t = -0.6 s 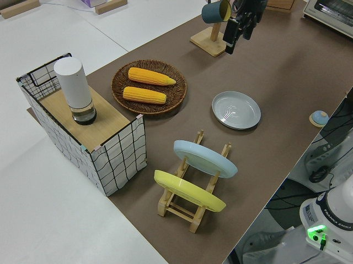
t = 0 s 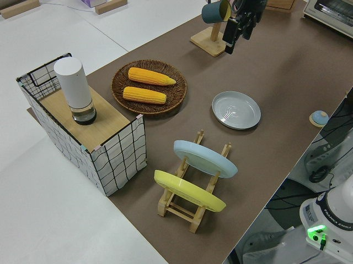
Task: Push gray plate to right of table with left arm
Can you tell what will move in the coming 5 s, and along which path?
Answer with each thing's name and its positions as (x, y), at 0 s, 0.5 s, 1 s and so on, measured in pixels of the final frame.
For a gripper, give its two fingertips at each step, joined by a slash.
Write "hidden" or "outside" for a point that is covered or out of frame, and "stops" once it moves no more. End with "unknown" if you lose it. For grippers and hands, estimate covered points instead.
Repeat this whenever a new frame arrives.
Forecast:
black robot gripper: (229, 53)/(247, 38) (230, 56)/(247, 41) (231, 59)/(248, 44) (232, 71)/(248, 56) (231, 89)/(246, 74) (229, 109)/(242, 94) (226, 125)/(240, 108) (225, 130)/(238, 113) (225, 130)/(238, 114) (227, 127)/(236, 116) (229, 124)/(234, 118)

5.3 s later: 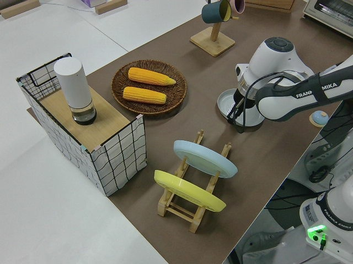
gray plate: (242, 108) (254, 96) (267, 82) (280, 69) (290, 59) (296, 52) (297, 51) stops
black robot gripper: (231, 122)/(233, 119) (244, 110)/(246, 107) (259, 96)/(261, 93) (274, 81)/(276, 79) (284, 71)/(287, 69) (291, 64)/(295, 61) (292, 64)/(298, 56) (291, 63)/(299, 52) (282, 59)/(291, 47) (273, 55)/(283, 42) (262, 55)/(274, 42)

